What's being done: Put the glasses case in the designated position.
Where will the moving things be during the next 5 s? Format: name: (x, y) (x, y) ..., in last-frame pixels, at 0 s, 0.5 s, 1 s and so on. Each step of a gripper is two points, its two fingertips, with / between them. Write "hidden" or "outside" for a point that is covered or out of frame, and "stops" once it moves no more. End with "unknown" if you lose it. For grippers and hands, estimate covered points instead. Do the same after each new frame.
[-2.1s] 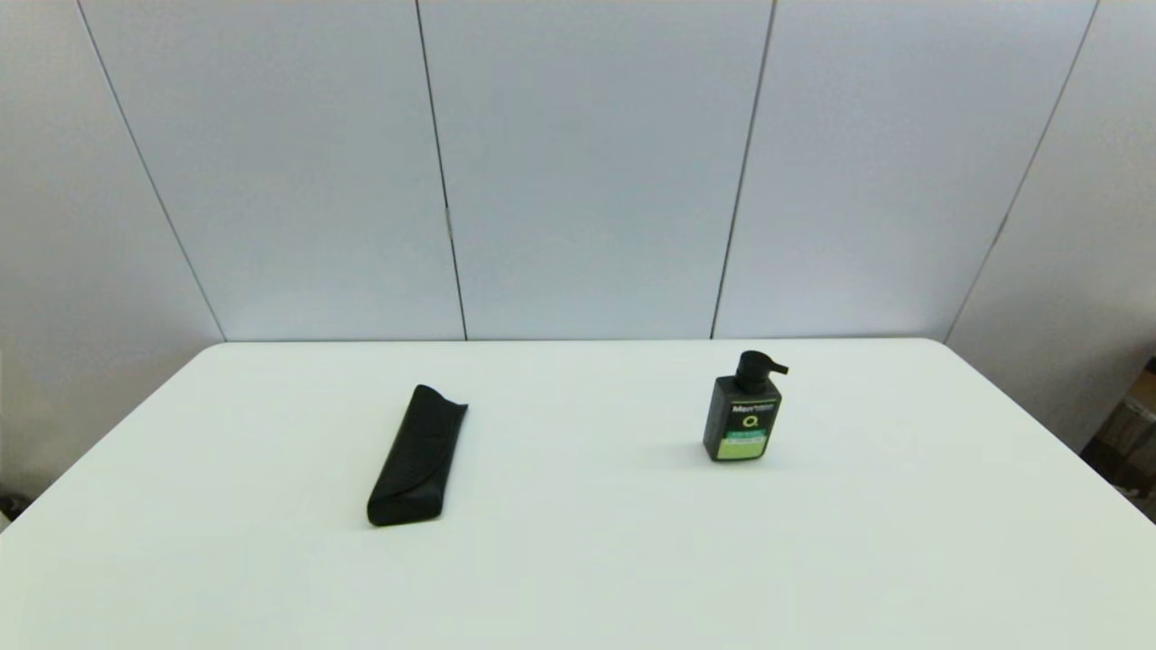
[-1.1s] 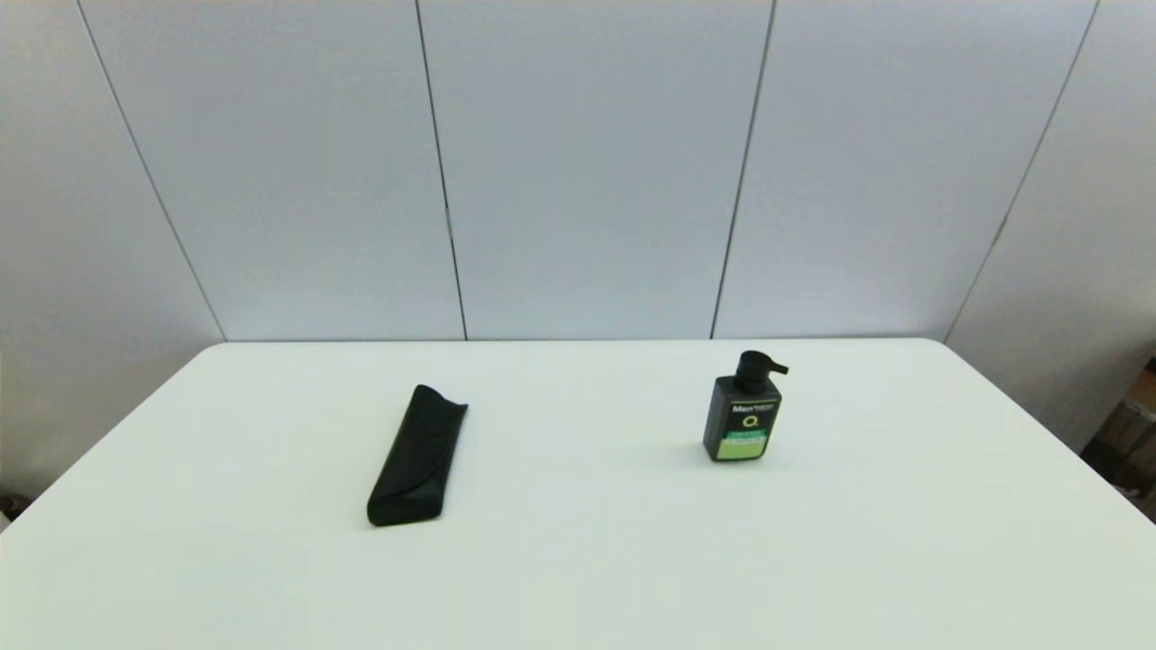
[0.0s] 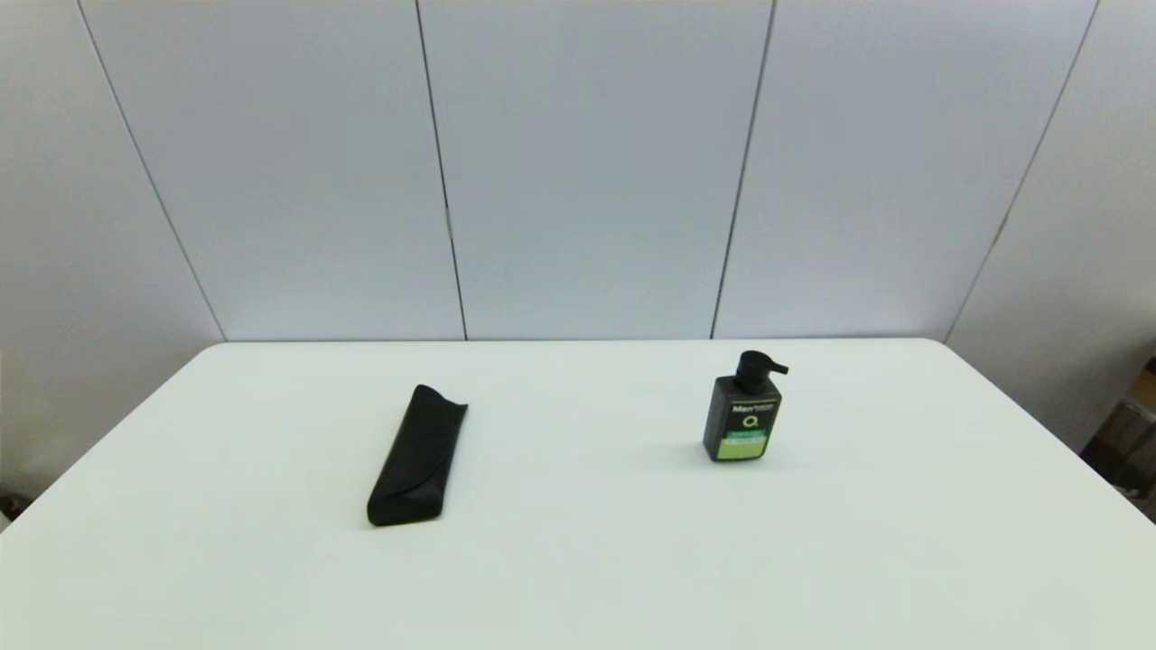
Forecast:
robot's left gripper: outside outside outside outside/(34, 634) outside outside/(107, 241) (179, 212)/(286, 220) (298, 278)/(385, 292) (351, 320)/(430, 337) (365, 361)/(441, 379) (363, 391)/(441, 407)

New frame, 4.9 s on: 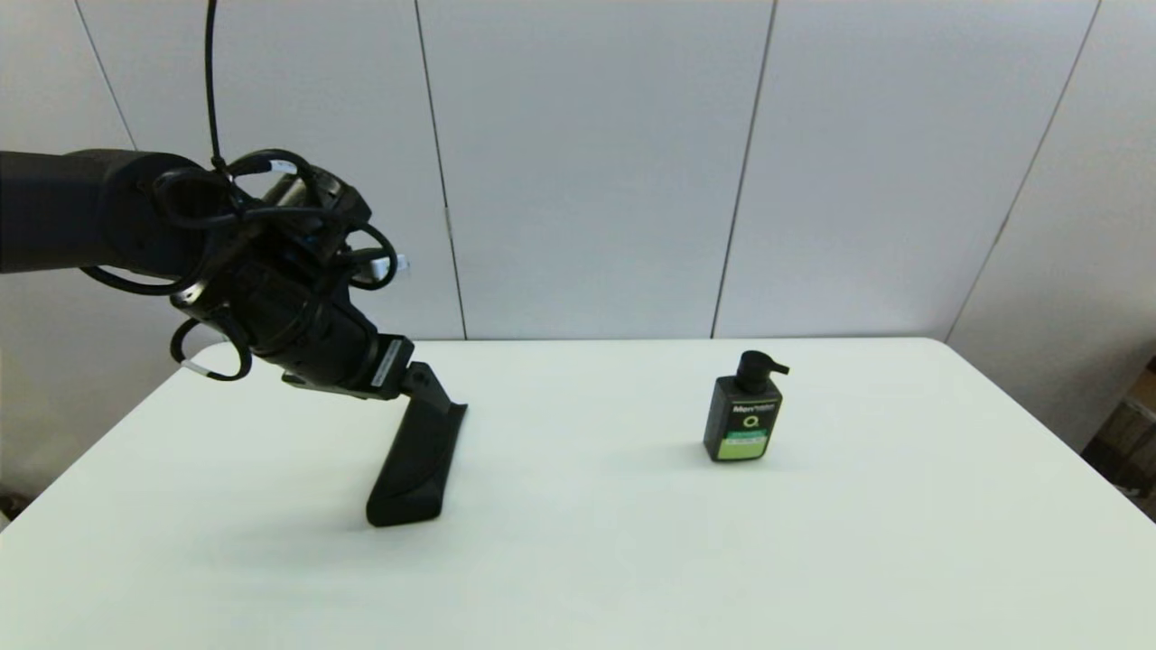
robot's left gripper: (368, 387)/(444, 403) (355, 395)/(436, 410) (384, 409)/(460, 421) (377, 418)/(454, 431) (381, 428)/(457, 441) (388, 437)/(462, 451) (389, 441)/(464, 454) (390, 440)/(464, 454) (390, 444)/(464, 458) (384, 443)/(458, 458) (402, 444)/(439, 451)

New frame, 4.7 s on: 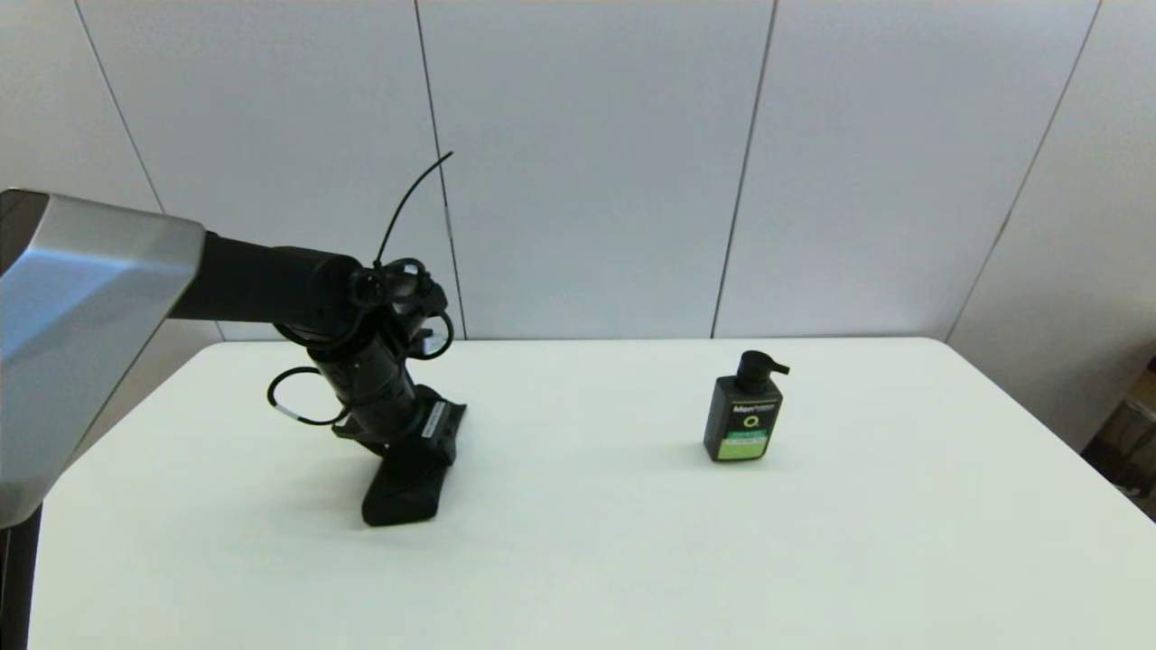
black glasses case: (415, 457) (413, 453) (410, 447) (409, 428) (415, 409) (444, 397) (498, 407) (551, 420) (590, 437) (619, 455) (615, 459)
robot's left gripper: (388, 443)/(451, 456) (404, 444)/(437, 451) (404, 443)/(437, 449) (407, 425)/(438, 431) (406, 398)/(439, 403) (440, 389)/(473, 397) (485, 397)/(518, 407) (543, 410)/(577, 424) (604, 426)/(639, 444) (617, 444)/(650, 460) (609, 446)/(643, 460)

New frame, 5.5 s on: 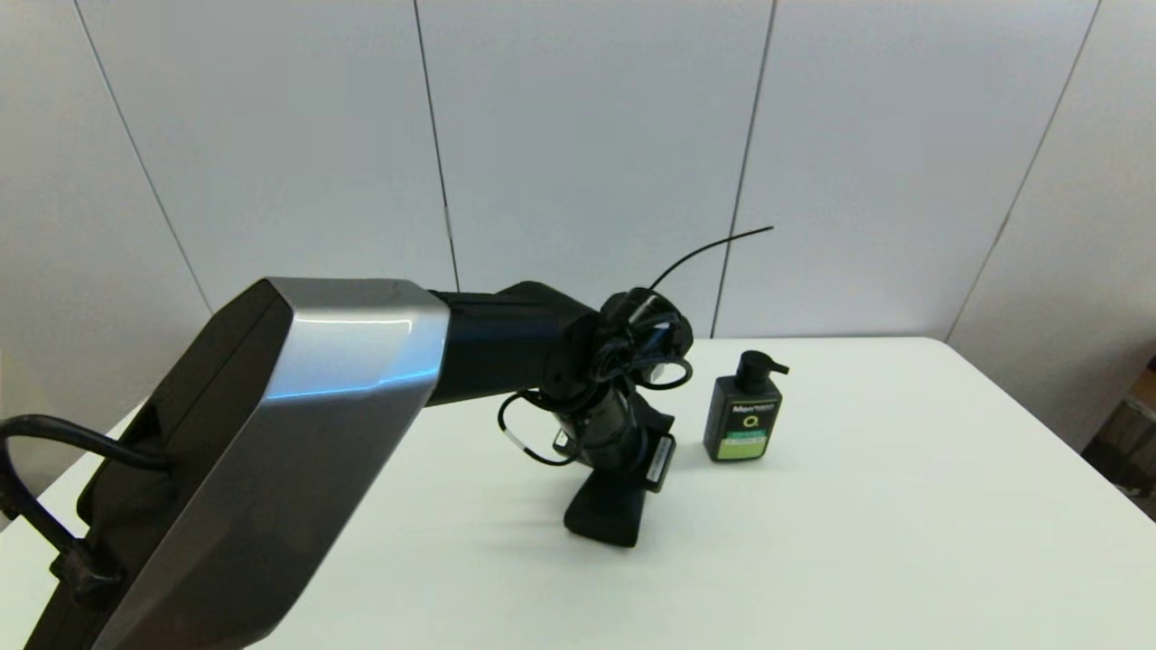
robot's left gripper: (620, 461)/(652, 476) (621, 466)/(653, 481) (620, 470)/(652, 485) (620, 472)/(652, 486) (614, 452)/(645, 464) (607, 447)/(638, 457) (607, 447)/(639, 458) (607, 447)/(639, 458) (605, 446)/(641, 458) (593, 442)/(654, 464) (582, 436)/(652, 460)

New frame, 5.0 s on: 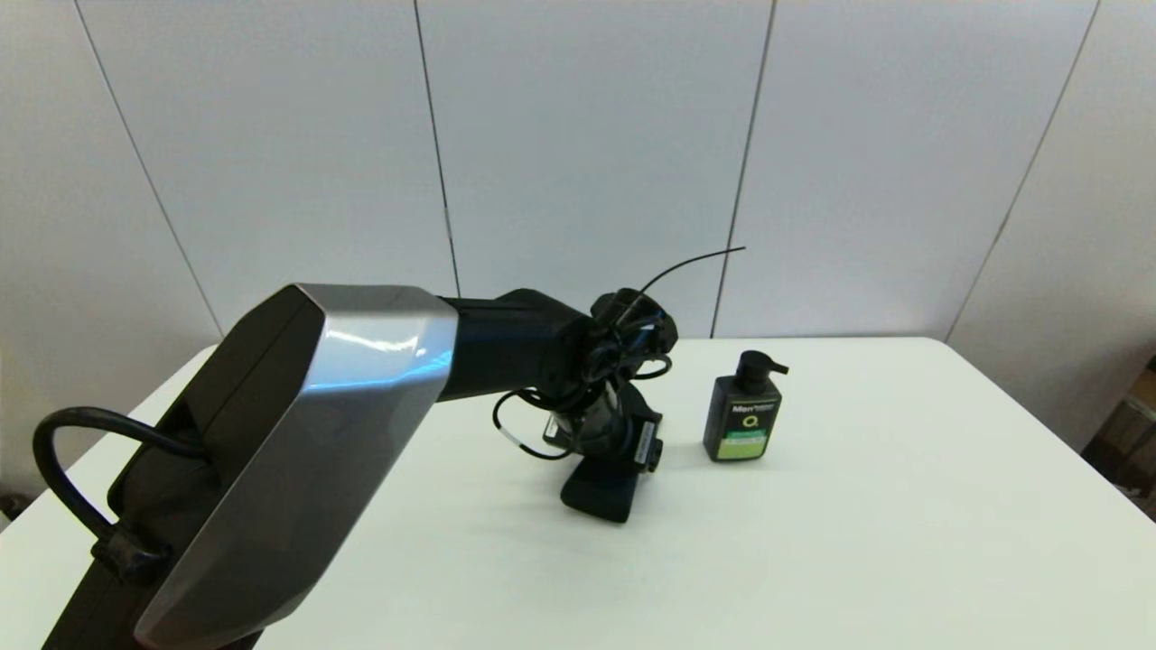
robot's left gripper: (582, 436)/(652, 460) (576, 421)/(652, 444) (566, 391)/(647, 412) (526, 341)/(615, 357) (406, 309)/(497, 323) (224, 340)/(333, 346) (106, 445)/(230, 449) (10, 539)/(143, 555) outside outside outside

